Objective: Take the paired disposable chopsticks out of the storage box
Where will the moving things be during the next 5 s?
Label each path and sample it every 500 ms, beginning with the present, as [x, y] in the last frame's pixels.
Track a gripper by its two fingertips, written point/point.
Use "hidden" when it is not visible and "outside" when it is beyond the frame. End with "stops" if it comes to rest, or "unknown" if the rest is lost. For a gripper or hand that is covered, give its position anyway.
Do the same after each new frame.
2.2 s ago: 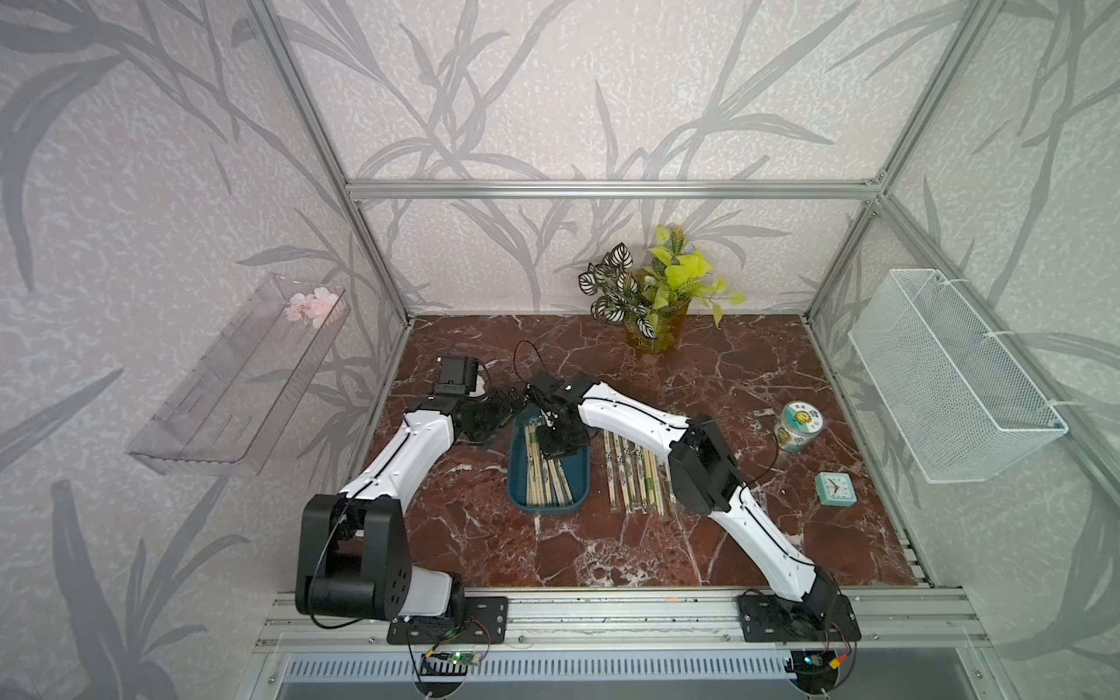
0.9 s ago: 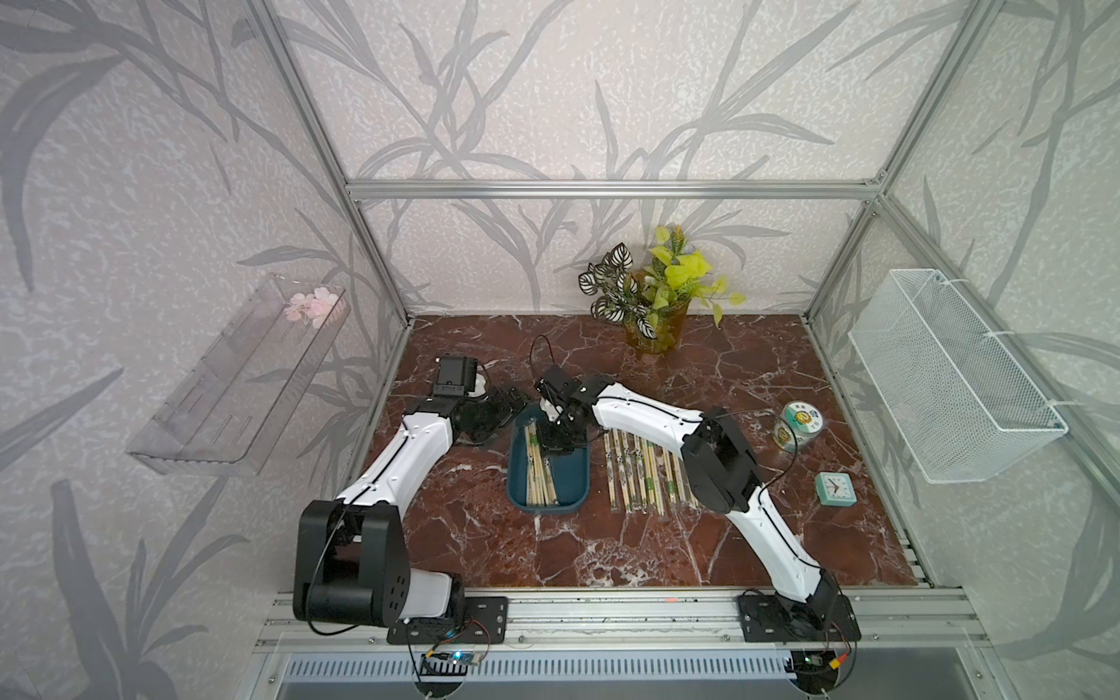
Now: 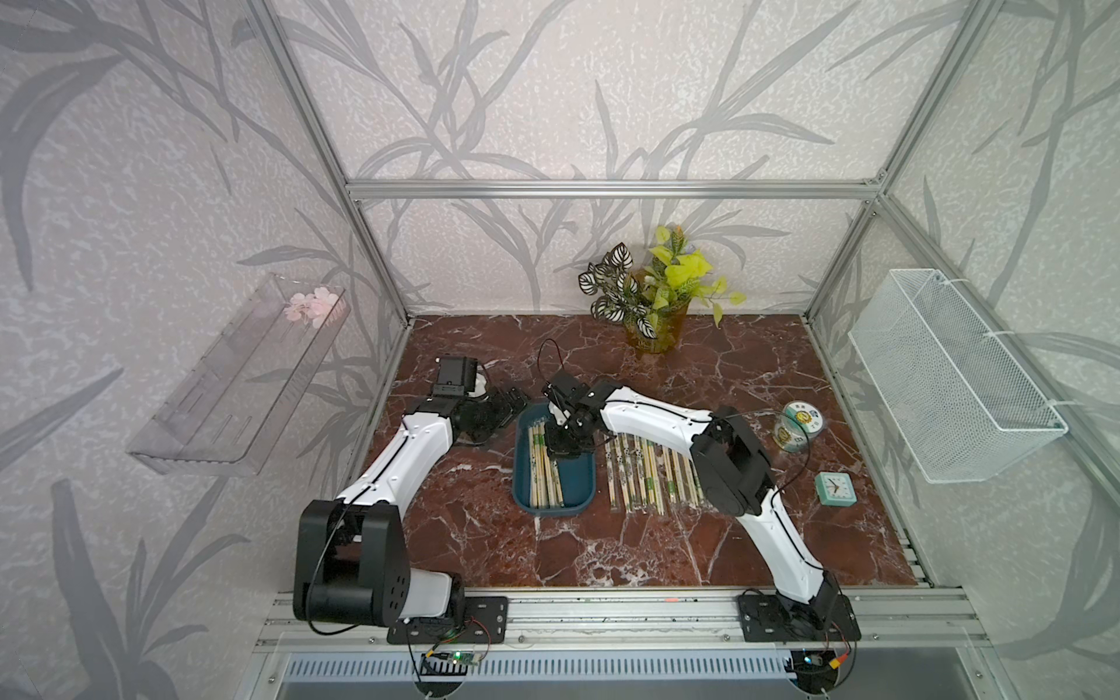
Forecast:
robot's right gripper: [552, 457]/[554, 457] [555, 437]/[556, 437] [552, 427]/[554, 427] [553, 430]/[558, 430] [551, 434]/[560, 435] [547, 435]/[555, 436] [552, 442]/[560, 443] [556, 448]/[567, 448] [551, 445]/[562, 443] [550, 457]/[561, 455] [551, 456]/[555, 456]

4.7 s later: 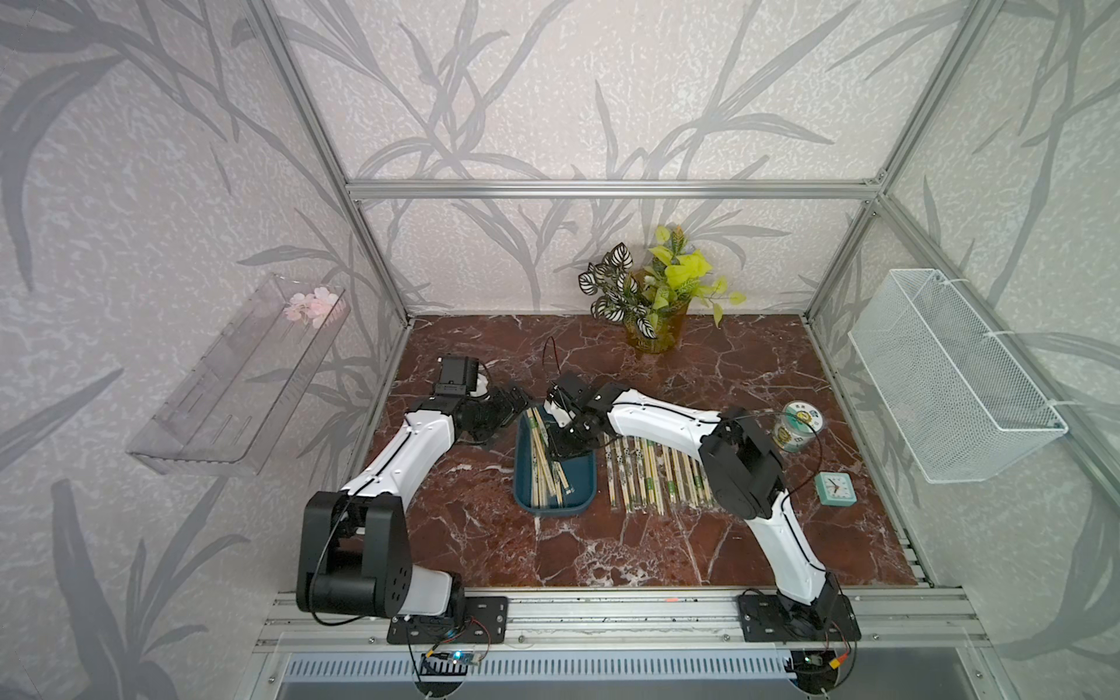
wrapped chopstick pair: [557, 452] [560, 441] [586, 425] [678, 413] [716, 436] [720, 454] [718, 456] [717, 457] [717, 457] hidden hidden
robot's left gripper: [508, 432]/[536, 401] [508, 432]/[536, 401] [509, 432]/[536, 401] [521, 435]/[550, 406] [530, 435]/[560, 408] [530, 434]/[560, 406] [530, 434]/[560, 407] [517, 431]/[547, 402] [493, 433]/[521, 400] stops
robot's right gripper: [549, 458]/[560, 455] [552, 455]/[554, 455] [569, 427]/[571, 427] [686, 420]/[688, 420] [719, 445]/[721, 445] [721, 463]/[722, 462] [716, 457]/[729, 456] [639, 426]/[655, 423] [558, 448]/[572, 445] [535, 452]/[549, 449] [529, 448]/[538, 447]

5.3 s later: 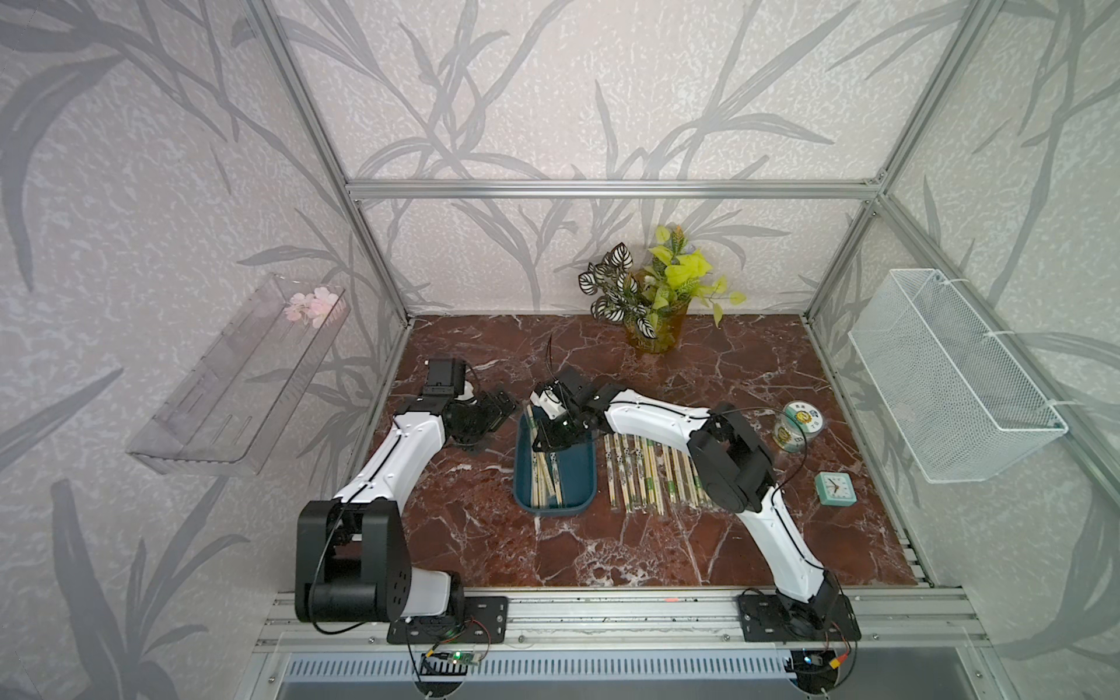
wrapped chopstick pair: [543, 452] [553, 425] [634, 410] [706, 420] [734, 444] [733, 453] [732, 455] [731, 455] hidden hidden hidden
robot's left gripper: [493, 439]/[521, 406] [498, 434]/[524, 401] [525, 431]/[553, 401] [540, 436]/[570, 408] [541, 436]/[571, 408] [541, 435]/[571, 408] [540, 436]/[571, 409] [511, 431]/[540, 400] [486, 439]/[513, 405] stops
robot's right gripper: [534, 449]/[535, 449] [547, 423]/[549, 423] [620, 409]/[621, 409] [710, 417]/[712, 417] [730, 441]/[732, 440] [727, 450]/[730, 450] [720, 439]/[733, 439] [629, 410]/[643, 409] [553, 458]/[568, 453] stops

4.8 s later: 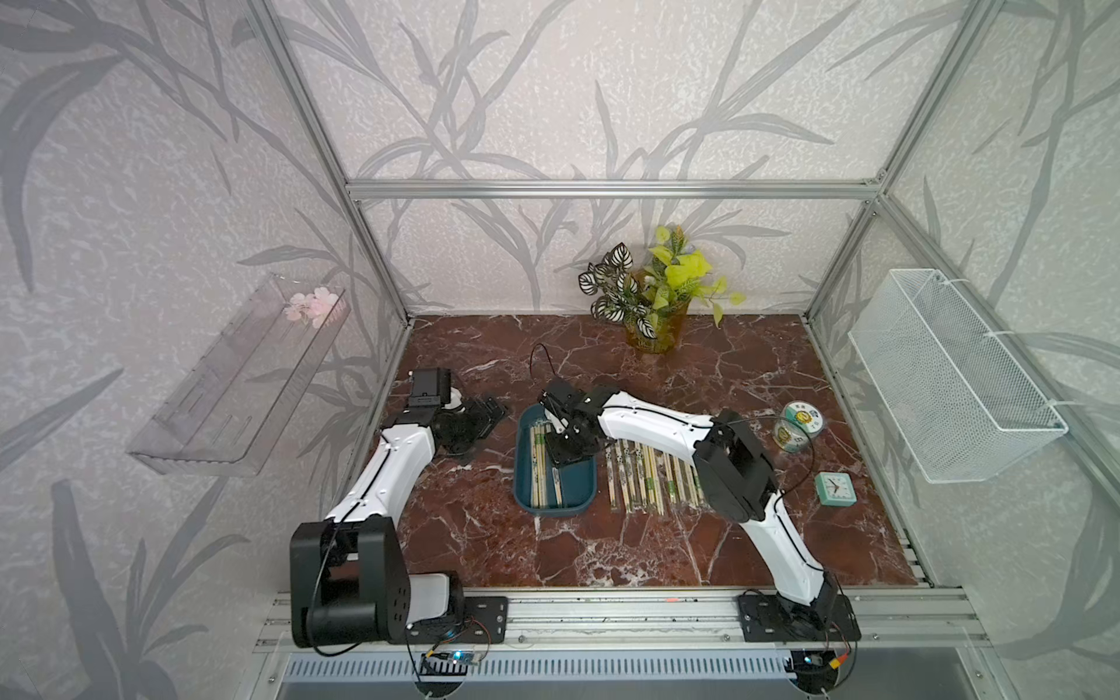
wrapped chopstick pair: [553, 464] [553, 464] [556, 464] [559, 462] [572, 443] [628, 429] [663, 455] stops
robot's left gripper: [484, 445]/[510, 411] [484, 444]/[510, 410] [484, 443]/[511, 410] [486, 443]/[512, 410] [490, 440]/[514, 406] [512, 440]/[539, 409] [532, 435]/[560, 406] [534, 437]/[563, 408] [533, 437]/[562, 408] [533, 437]/[562, 408] [503, 431]/[529, 398]
robot's right gripper: [552, 463]/[567, 459] [546, 462]/[560, 459] [551, 464]/[555, 464] [555, 461]/[557, 461] [566, 432]/[567, 431] [617, 416]/[619, 416] [654, 443]/[656, 443] [659, 449]/[661, 449] [657, 451]/[662, 451] [652, 446]/[661, 446] [577, 424]/[589, 422]

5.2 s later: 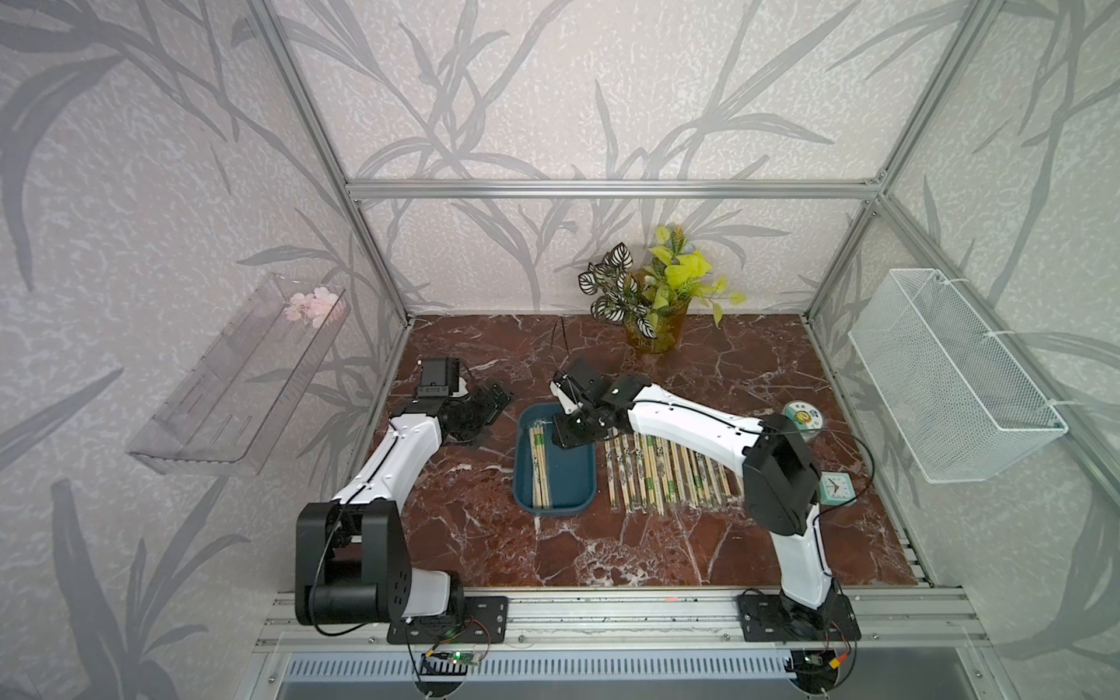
wrapped chopstick pair: [543, 466] [543, 466] [543, 466] [543, 466] [546, 466] [563, 455] [603, 429] [669, 411] [703, 427] [737, 443] [744, 452]
robot's left gripper: [492, 431]/[517, 397] [485, 439]/[509, 403] [485, 439]/[509, 403] [486, 440]/[509, 404] [487, 439]/[510, 404] [488, 437]/[511, 402] [495, 434]/[518, 400] [535, 437]/[564, 408] stops
robot's right gripper: [554, 440]/[566, 437] [543, 463]/[555, 459] [535, 470]/[546, 466] [537, 472]/[548, 468] [542, 471]/[544, 470] [563, 456]/[564, 456] [588, 426]/[590, 426] [680, 414]/[682, 414] [729, 427]/[731, 427] [742, 440]/[744, 440] [740, 454]/[750, 453]

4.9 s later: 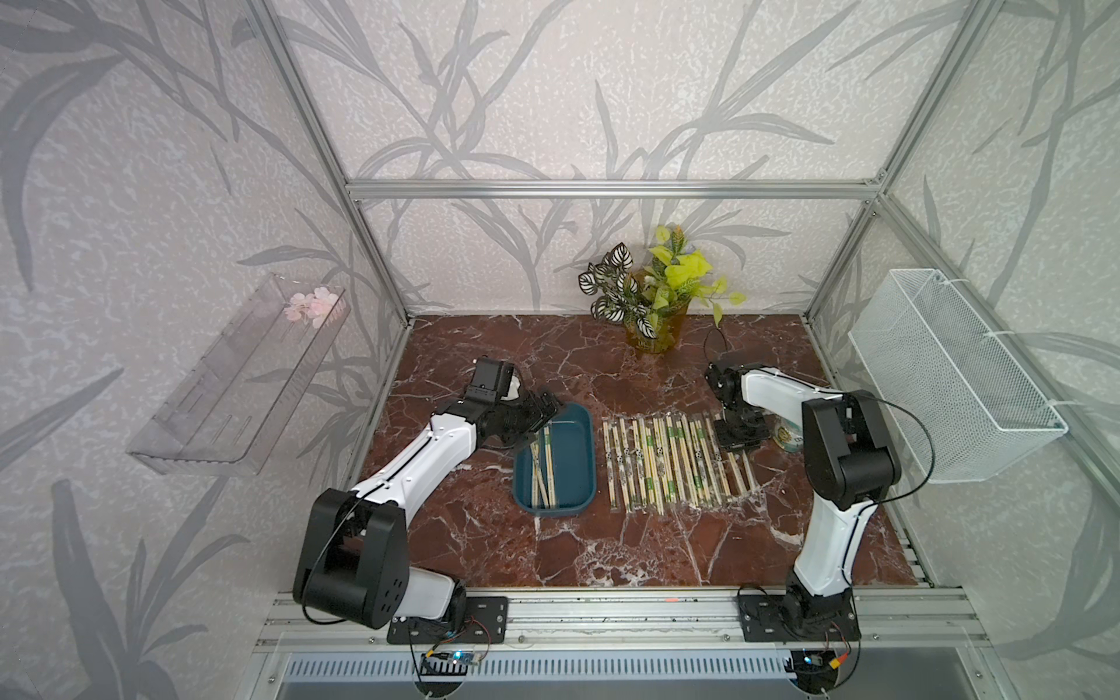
wrapped chopstick pair: [537, 467] [537, 467] [537, 467] [537, 467] [537, 467] [537, 467] [537, 467] [537, 466] [557, 443] [595, 441] [602, 462]
robot's left gripper: [537, 436]/[566, 407] [535, 433]/[565, 405] [504, 428]/[531, 396] [483, 439]/[508, 404] [477, 444]/[500, 408] [476, 445]/[499, 408] [475, 446]/[498, 409] [475, 446]/[498, 409] [480, 442]/[501, 405] [497, 438]/[520, 403] [507, 439]/[531, 405]
robot's right gripper: [741, 454]/[747, 453] [733, 436]/[745, 436] [628, 418]/[640, 417] [552, 454]/[562, 451] [537, 470]/[547, 467] [528, 469]/[538, 466] [532, 471]/[536, 469] [534, 468]/[536, 468] [553, 439]/[554, 438] [593, 437]/[594, 437] [597, 459]/[598, 460]

